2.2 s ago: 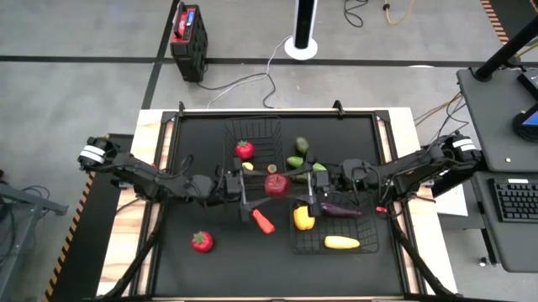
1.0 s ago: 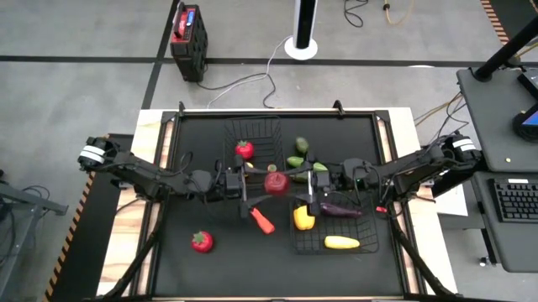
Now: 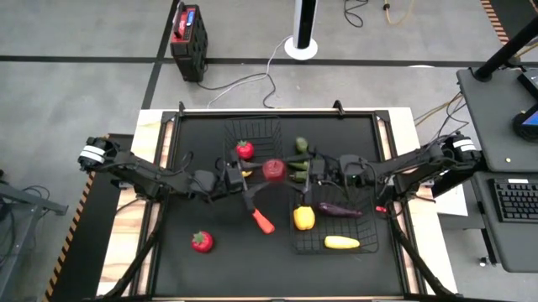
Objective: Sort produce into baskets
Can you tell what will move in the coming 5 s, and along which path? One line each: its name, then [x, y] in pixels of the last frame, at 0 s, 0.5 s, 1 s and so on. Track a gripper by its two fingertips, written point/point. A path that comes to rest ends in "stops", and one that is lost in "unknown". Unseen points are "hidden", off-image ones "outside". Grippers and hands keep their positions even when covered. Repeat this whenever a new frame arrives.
dark red pomegranate: [274, 170] [266, 158] [261, 145] [263, 147] [263, 146] [261, 144] stops
left gripper: [267, 164]/[272, 182] [259, 154]/[268, 167] [254, 141]/[265, 154] [262, 140]/[263, 156] [264, 139]/[261, 155] [262, 137]/[260, 154] [263, 137]/[260, 154] [263, 136]/[260, 156] [263, 139]/[258, 161] [256, 170]/[248, 193] [260, 202]/[249, 225]
right gripper: [280, 160]/[279, 181] [284, 150]/[280, 169] [284, 150]/[280, 169] [284, 152]/[279, 171] [284, 153]/[279, 172] [285, 154]/[280, 173] [285, 154]/[280, 173] [285, 154]/[280, 173] [284, 155]/[280, 173] [292, 169]/[291, 189] [305, 190]/[305, 214]

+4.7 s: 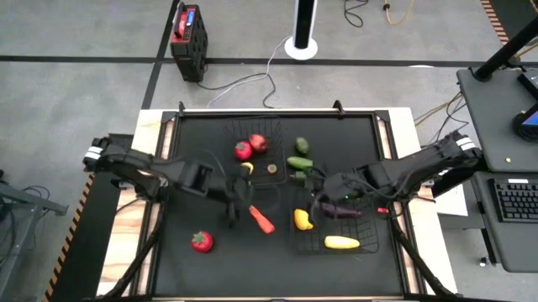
orange carrot: [261, 219] [261, 219] [261, 219] hidden [266, 221] [261, 218] [264, 214] [266, 215] [266, 215] [272, 213] [293, 205]
left gripper: [251, 190]/[242, 213] [266, 211]/[254, 232] [265, 211]/[255, 228] [263, 216]/[257, 224] [264, 217]/[260, 226] [258, 213]/[256, 223] [260, 206]/[259, 220] [261, 206]/[261, 221] [261, 206]/[261, 221] [256, 202]/[254, 225] [244, 200]/[242, 227]
right gripper: [298, 178]/[298, 200] [309, 199]/[310, 224] [311, 198]/[312, 223] [311, 198]/[312, 223] [310, 199]/[311, 224] [298, 206]/[301, 234] [275, 199]/[272, 226] [268, 204]/[266, 229] [267, 206]/[266, 226] [275, 206]/[274, 222] [303, 203]/[302, 215]

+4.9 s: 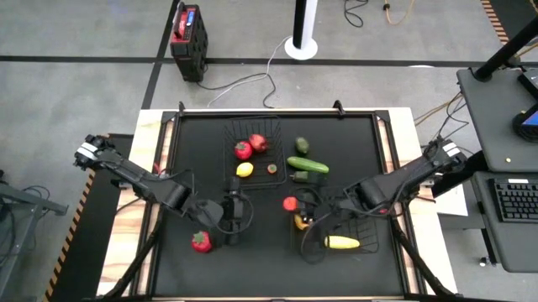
orange carrot: [293, 205] hidden hidden hidden hidden [335, 220] stops
red tomato: [202, 242] [202, 242] [202, 242] [202, 242] [202, 242] [202, 242] [202, 242] [202, 242] [202, 241] [203, 242] [210, 234]
left gripper: [246, 200]/[245, 226] [237, 200]/[234, 227] [235, 200]/[230, 227] [234, 200]/[230, 227] [220, 213]/[211, 239] [208, 226]/[193, 250] [206, 229]/[190, 251] [209, 232]/[193, 252] [209, 233]/[195, 251] [209, 234]/[198, 249] [215, 225]/[205, 241]
right gripper: [295, 200]/[293, 213] [325, 210]/[325, 220] [332, 214]/[331, 224] [332, 213]/[331, 225] [330, 211]/[329, 227] stops

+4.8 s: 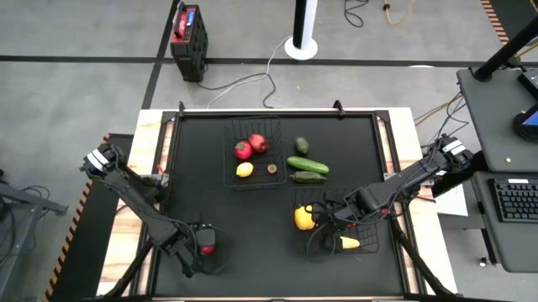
red tomato: [204, 244] [222, 213] [240, 182] [254, 163] [259, 163] stops
left gripper: [209, 236]/[199, 251] [226, 205]/[218, 221] [243, 174]/[237, 190] [255, 155]/[250, 172] [261, 155]/[256, 171] [264, 155]/[259, 171] [264, 155]/[259, 171] [264, 154]/[258, 172] [264, 153]/[257, 172] [263, 151]/[257, 172] [253, 150]/[248, 172]
right gripper: [328, 209]/[326, 228] [328, 206]/[327, 226] [328, 202]/[329, 224] [328, 200]/[329, 222] [327, 200]/[329, 222] [327, 200]/[329, 221] [327, 200]/[329, 221] [327, 200]/[329, 221] [327, 200]/[329, 221] [327, 198]/[328, 220] [323, 188]/[323, 210]

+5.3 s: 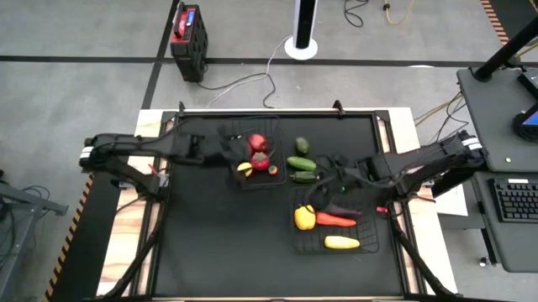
left gripper: [241, 150]/[237, 174] [225, 161]/[230, 184] [213, 169]/[226, 192] stops
right gripper: [319, 177]/[317, 200] [316, 161]/[311, 184] [314, 149]/[306, 171] [315, 152]/[306, 173] [316, 156]/[307, 174] [313, 158]/[306, 174] [312, 159]/[305, 174] [312, 159]/[306, 173] [313, 158]/[307, 170] stops

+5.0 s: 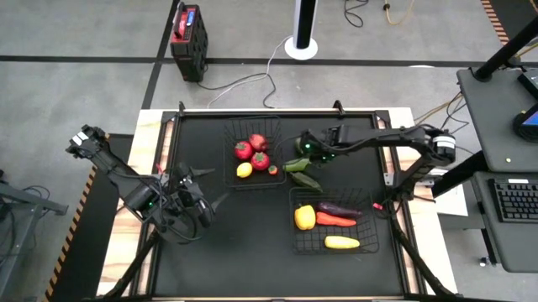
light green cucumber: [302, 163] [302, 164] [303, 164] [303, 164] [304, 162] [307, 158] [315, 166] [323, 192] [331, 218] [333, 227] [333, 229]
right gripper: [312, 154]/[307, 172] [308, 156]/[304, 174] [306, 157]/[303, 173] [305, 158]/[303, 171] [306, 156]/[304, 168] [311, 152]/[308, 165] [320, 160]/[316, 174] [328, 186]/[325, 200] [336, 212]/[333, 225] [338, 221]/[335, 234] [337, 223]/[335, 236]

